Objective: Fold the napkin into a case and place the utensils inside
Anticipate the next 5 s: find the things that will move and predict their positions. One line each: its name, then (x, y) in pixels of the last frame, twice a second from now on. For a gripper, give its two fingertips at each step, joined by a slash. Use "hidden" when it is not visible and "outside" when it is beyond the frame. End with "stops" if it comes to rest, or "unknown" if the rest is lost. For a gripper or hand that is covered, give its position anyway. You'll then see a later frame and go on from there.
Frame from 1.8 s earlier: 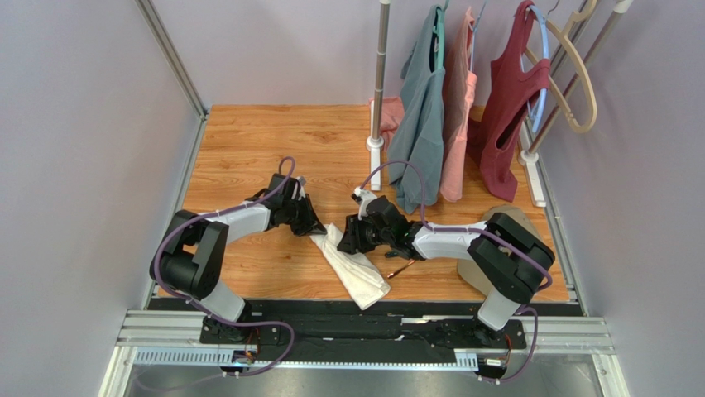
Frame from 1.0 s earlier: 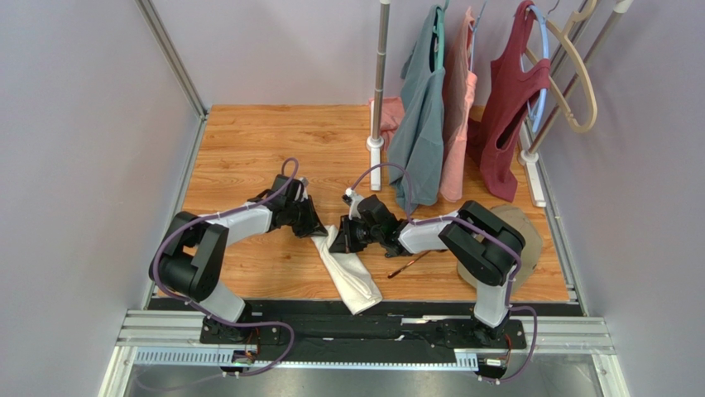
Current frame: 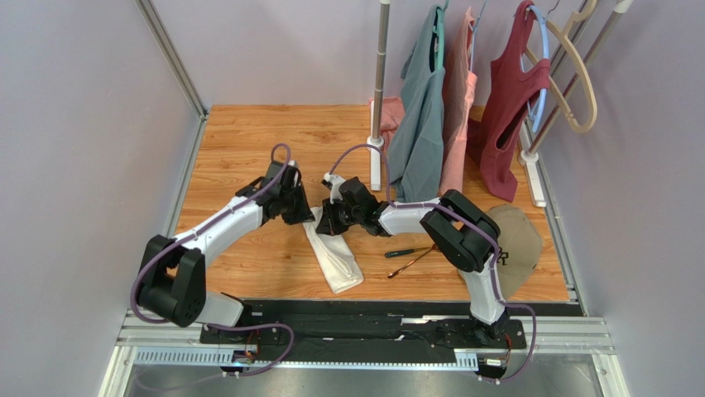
robot's left gripper: (314, 219)/(314, 219) (319, 224)/(319, 224) (318, 220)/(321, 220) (322, 266)/(322, 266) (330, 269)/(330, 269) (331, 271)/(332, 270) (338, 270)/(346, 264) (346, 270)/(355, 261) (354, 264)/(354, 264) stops
robot's right gripper: (318, 230)/(318, 230) (324, 231)/(324, 231) (351, 243)/(351, 243) (356, 256)/(356, 255) (347, 263)/(347, 263) (345, 267)/(345, 267) (356, 253)/(359, 252) (378, 282)/(380, 282) (365, 288)/(366, 287) (361, 295)/(361, 295) (344, 286)/(344, 286)

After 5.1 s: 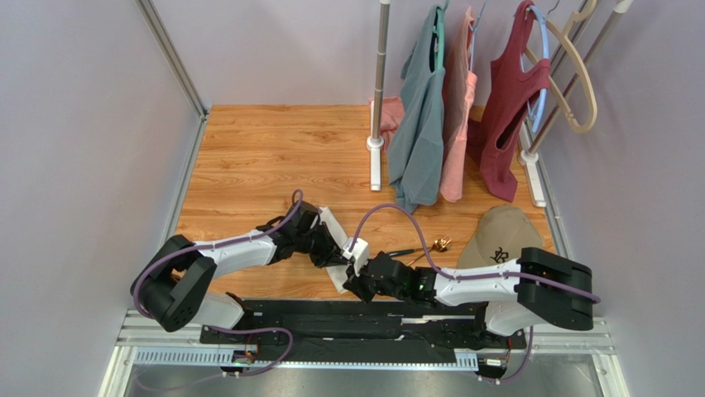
robot's left gripper: (350, 261)/(350, 261) (349, 262)/(349, 262) (347, 261)/(347, 261) (339, 266)/(339, 266) (336, 276)/(336, 276) (340, 275)/(340, 275) (340, 275)/(340, 275) (340, 275)/(340, 275) (338, 274)/(338, 274) (309, 243)/(330, 230) (308, 252)/(328, 240)
robot's right gripper: (344, 286)/(344, 286) (341, 282)/(341, 282) (342, 285)/(342, 285) (345, 284)/(345, 284) (345, 284)/(345, 284) (360, 278)/(362, 276) (349, 276)/(349, 276) (352, 279)/(352, 279) (345, 281)/(345, 281) stops

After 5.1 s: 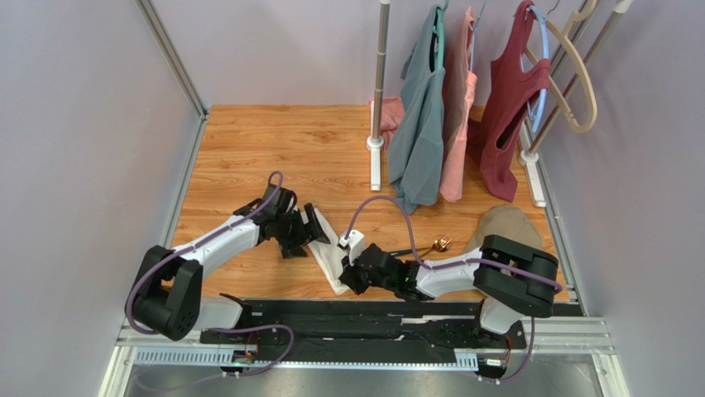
white cloth napkin: (331, 251) (331, 251) (326, 252) (302, 254) (266, 201) (282, 193) (285, 196) (286, 208) stops
robot's left gripper: (307, 254)/(328, 242) (313, 253)/(328, 244) (315, 249)/(315, 249) (292, 237)/(292, 237) (259, 202)/(259, 202) (289, 191)/(289, 191) (291, 192)/(303, 202) (294, 194)/(299, 195) (275, 199)/(275, 199) (265, 202)/(265, 202) (267, 206)/(267, 206)
robot's right gripper: (340, 280)/(340, 280) (340, 280)/(340, 280) (338, 281)/(346, 274) (338, 252)/(349, 244) (351, 251)/(360, 243) (366, 254)/(376, 245) (368, 254)/(378, 245) (373, 248)/(383, 240) (354, 213)/(361, 210) (305, 170)/(308, 170) (285, 175)/(286, 175)

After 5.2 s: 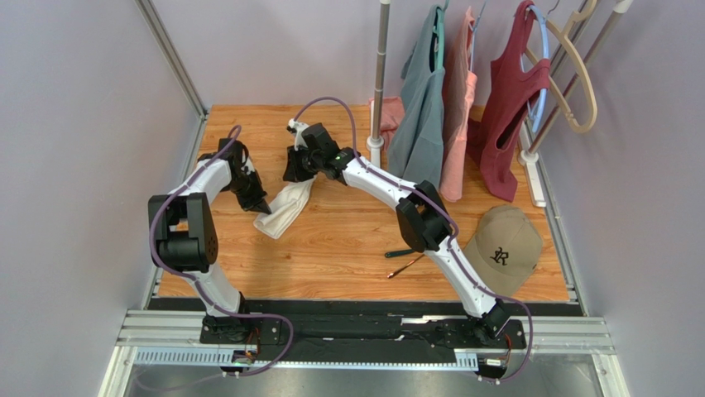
white cloth napkin: (285, 207) (295, 208) (301, 208) (304, 207) (305, 207) (301, 205) stops
robot's left gripper: (270, 211)/(270, 211) (284, 223)/(284, 223) (289, 227)/(289, 227) (288, 232)/(288, 232) (285, 221)/(285, 221) (277, 228)/(277, 228) (254, 207)/(265, 202) (306, 204)/(322, 204) (355, 235)/(368, 241) stops
robot's right gripper: (287, 177)/(287, 177) (311, 190)/(311, 190) (315, 188)/(316, 188) (325, 180)/(326, 180) (332, 187)/(333, 186) (332, 184)/(333, 184) (326, 189)/(340, 185) (388, 217)/(417, 219) (423, 248)/(436, 254) (421, 251)/(432, 256) (422, 254)/(422, 254)

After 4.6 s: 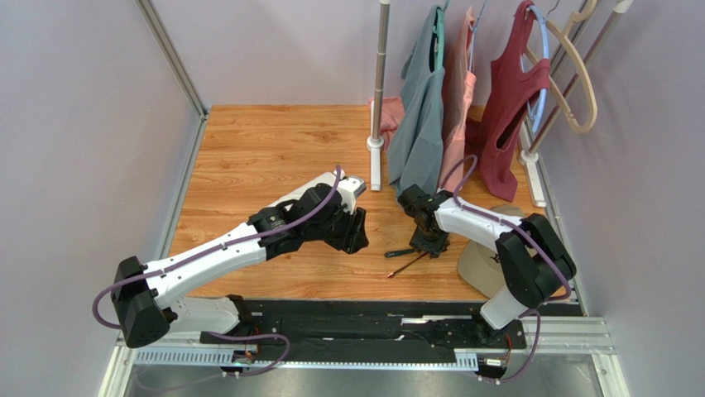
copper fork: (420, 258) (421, 264) (410, 262) (387, 257) (374, 256) (342, 235) (288, 208) (269, 216) (274, 211) stops
robot's left gripper: (355, 236)/(368, 243) (358, 237)/(371, 244) (360, 215)/(373, 217) (340, 227)/(353, 226) (339, 242)/(342, 242) (315, 237)/(315, 237) (246, 221)/(246, 221) (242, 230)/(242, 230) (244, 223)/(244, 223) stops
robot's right gripper: (420, 251)/(431, 256) (422, 254)/(422, 254) (412, 248)/(412, 248) (373, 255)/(373, 255) (369, 255)/(369, 255) (357, 228)/(369, 207) (350, 170)/(368, 158) (354, 170)/(370, 161) (351, 169)/(367, 161) (343, 169)/(345, 169) (325, 183)/(325, 183)

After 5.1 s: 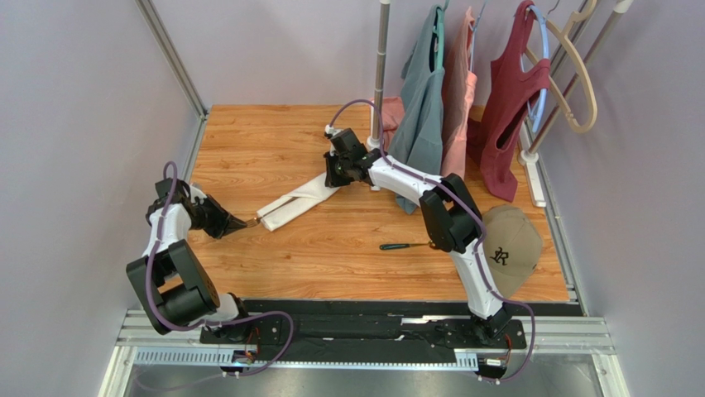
white cloth napkin: (301, 200) (302, 199) (304, 197) (306, 196) (306, 194) (303, 190) (302, 187) stops
copper fork: (275, 210) (276, 210) (280, 207) (287, 201) (299, 194) (301, 191) (299, 188) (297, 184) (296, 183) hidden hidden
robot's left gripper: (245, 225)/(245, 225) (246, 225)/(246, 225) (251, 225)/(251, 225) (256, 213)/(256, 213) (271, 211)/(271, 211) (269, 202)/(269, 202) (266, 194)/(266, 194) (266, 191)/(266, 191) (250, 183)/(259, 178) (281, 178)/(281, 178) (295, 194)/(298, 193)
robot's right gripper: (328, 184)/(328, 184) (331, 188)/(331, 188) (334, 187)/(334, 187) (333, 185)/(333, 185) (333, 185)/(333, 185) (333, 184)/(333, 184) (332, 183)/(332, 183) (332, 182)/(332, 182) (332, 182)/(332, 182) (331, 178)/(337, 176) (349, 178)/(368, 175)

